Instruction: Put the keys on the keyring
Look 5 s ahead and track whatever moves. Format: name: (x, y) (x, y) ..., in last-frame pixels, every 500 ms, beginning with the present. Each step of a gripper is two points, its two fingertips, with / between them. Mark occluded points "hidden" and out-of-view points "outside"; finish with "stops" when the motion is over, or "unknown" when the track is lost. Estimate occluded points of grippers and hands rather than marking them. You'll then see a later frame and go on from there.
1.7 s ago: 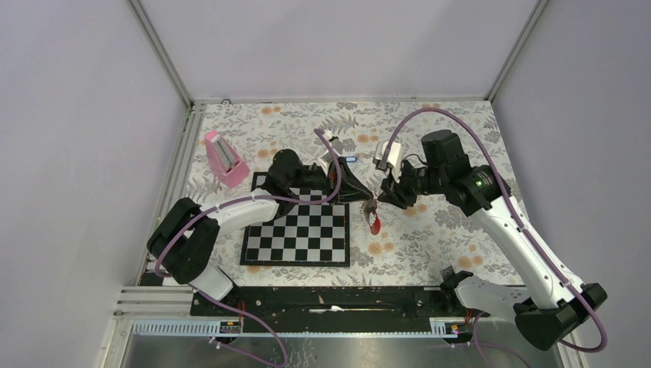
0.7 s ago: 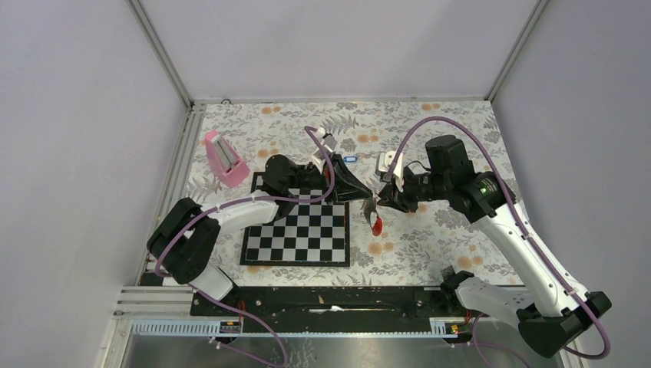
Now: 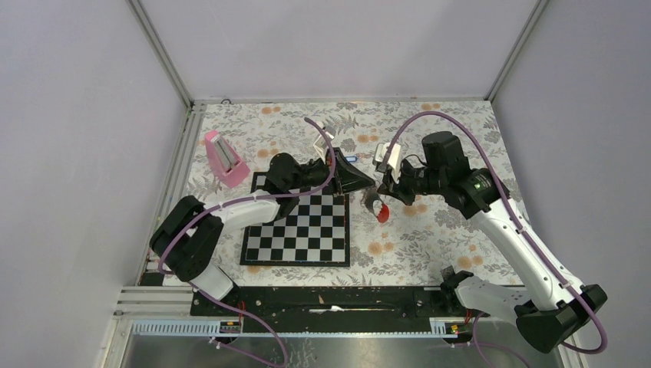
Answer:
metal keyring with red handle: (376, 206) (375, 203) (374, 202) (367, 204) (371, 203) (378, 205) (373, 204) (371, 209) (370, 214) stops
robot's left gripper: (375, 182)/(375, 182) (374, 176)/(374, 176) (374, 175)/(374, 175) (376, 176)/(376, 176) (376, 177)/(376, 177) (375, 182)/(375, 182) (376, 182)/(376, 182) (375, 186)/(375, 186) (374, 193)/(374, 193) stops

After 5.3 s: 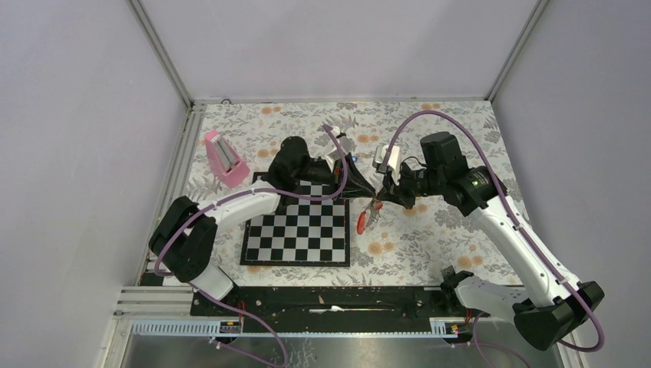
metal keyring with red handle: (367, 218) (369, 218) (371, 216) (370, 217) (370, 218) (367, 220) (363, 220) (367, 218) (372, 219) (383, 211) (384, 214)
key with red tag: (377, 205) (376, 204) (377, 206) (377, 207) (377, 207) (377, 206) (374, 206) (377, 206) (383, 201) (389, 191) (392, 192)
robot's left gripper: (376, 192)/(375, 193) (376, 193)/(375, 198) (376, 197)/(376, 197) (374, 198)/(374, 198) (374, 196)/(374, 196) (374, 196)/(374, 196) (374, 196)/(374, 196) (373, 198)/(373, 198) (373, 199)/(373, 199) (370, 187)/(368, 203) (344, 164)/(348, 182)
robot's right gripper: (377, 197)/(377, 197) (377, 197)/(377, 197) (378, 199)/(378, 199) (383, 210)/(387, 198) (378, 215)/(380, 202) (374, 215)/(376, 205) (375, 210)/(375, 210) (380, 210)/(380, 210) (386, 203)/(386, 202) (389, 193)/(389, 193) (389, 196)/(389, 196)

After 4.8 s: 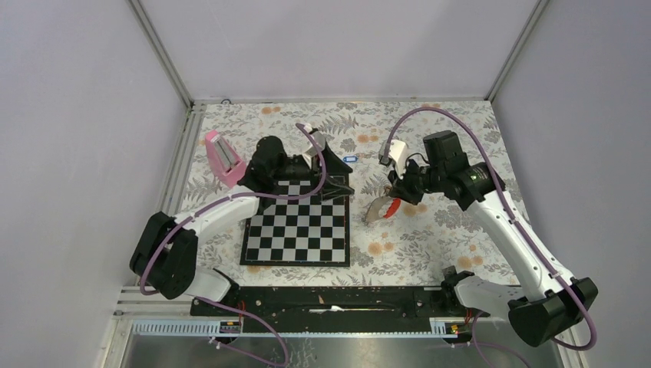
metal keyring with red handle: (382, 208) (387, 224) (393, 239) (397, 238) (401, 237) stops
key with red tag: (392, 192) hidden hidden hidden hidden (440, 215) (437, 215) stops
robot's left gripper: (353, 171)/(355, 190) (339, 164)/(344, 182) (337, 166)/(342, 184) (331, 166)/(338, 186) (328, 168)/(335, 189) (324, 166)/(334, 189) (308, 149)/(327, 170) (309, 159)/(326, 180) (311, 168)/(326, 190) (315, 172)/(327, 194) (315, 172)/(327, 195)
robot's right gripper: (390, 193)/(390, 193) (403, 207)/(403, 207) (427, 222)/(427, 221) (440, 226)/(441, 226) (444, 221)/(446, 218) (445, 218)/(453, 204) (440, 204)/(459, 183) (410, 197)/(433, 180) (408, 211)/(422, 200) (418, 209)/(424, 205) (418, 216)/(424, 213)

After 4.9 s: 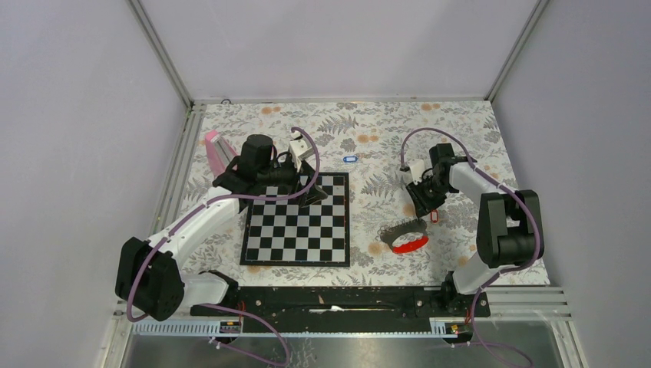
metal keyring with red handle: (405, 236) (405, 236) (403, 236) (406, 221) (396, 207) (375, 200) (378, 207) (374, 203) (376, 205) (376, 202) (362, 207)
key with red tag: (434, 216) (434, 216) (434, 216) (429, 197) hidden hidden (367, 202) (373, 196) (374, 197) (374, 198) (361, 200)
robot's left gripper: (315, 172)/(327, 195) (316, 173)/(327, 195) (316, 173)/(327, 195) (320, 166)/(332, 187) (358, 164)/(361, 176) (377, 177)/(376, 189) (377, 184)/(377, 189) (378, 187)/(378, 187) (379, 187)/(379, 190) (379, 190)/(379, 190) (368, 191)/(368, 191)
robot's right gripper: (418, 216)/(424, 212) (419, 215)/(421, 214) (419, 216)/(419, 216) (414, 196)/(414, 196) (398, 179)/(398, 179) (381, 183)/(381, 183) (379, 186)/(379, 186) (379, 187)/(379, 187) (379, 188)/(379, 188) (380, 189)/(380, 189) (380, 189)/(386, 171)

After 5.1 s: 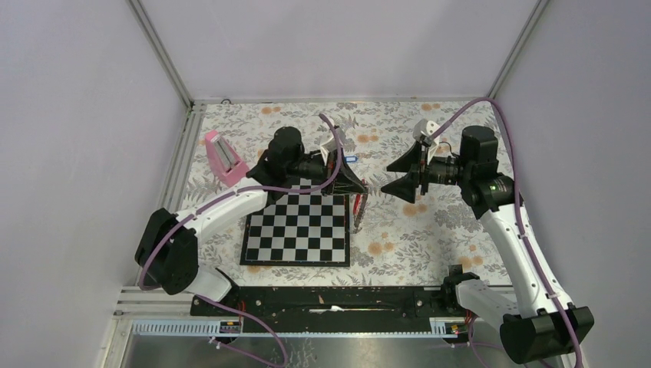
metal keyring with red handle: (359, 208) (371, 217) (371, 206) (367, 211) (369, 208) (369, 207) (366, 211) stops
robot's right gripper: (381, 188)/(386, 169) (382, 190)/(385, 176) (379, 191)/(380, 180) (371, 195)/(372, 187) (370, 198)/(371, 193) stops

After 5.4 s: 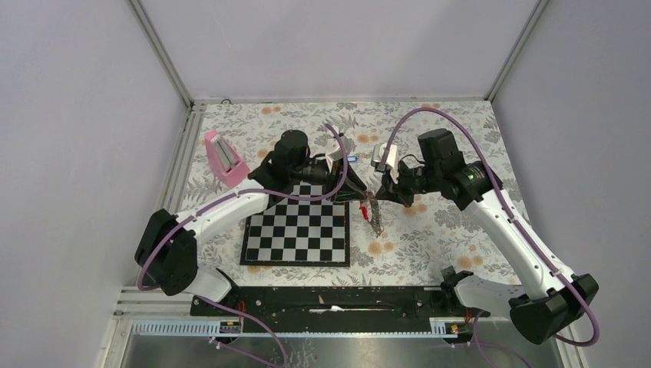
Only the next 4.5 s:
metal keyring with red handle: (370, 213) (374, 213) (377, 213) (377, 213) (377, 215) (373, 220) (364, 228) (355, 236) stops
key with red tag: (363, 207) (366, 206) (370, 205) (367, 206) (370, 205) (368, 209) (361, 218) (354, 227) (352, 233) (354, 234)
robot's left gripper: (367, 188)/(367, 196) (375, 191)/(373, 201) (376, 196)/(376, 200) (377, 195)/(376, 198) (376, 197)/(376, 197) (373, 196)/(373, 196) (370, 196)/(370, 196) (362, 213)/(362, 213) (351, 226)/(351, 226) (351, 231)/(351, 231)
robot's right gripper: (376, 196)/(376, 196) (377, 193)/(377, 193) (377, 194)/(377, 194) (378, 196)/(378, 196) (378, 196)/(378, 196) (380, 200)/(382, 190) (385, 194)/(389, 184) (382, 198)/(385, 187) (381, 209)/(383, 198) (381, 213)/(382, 202)

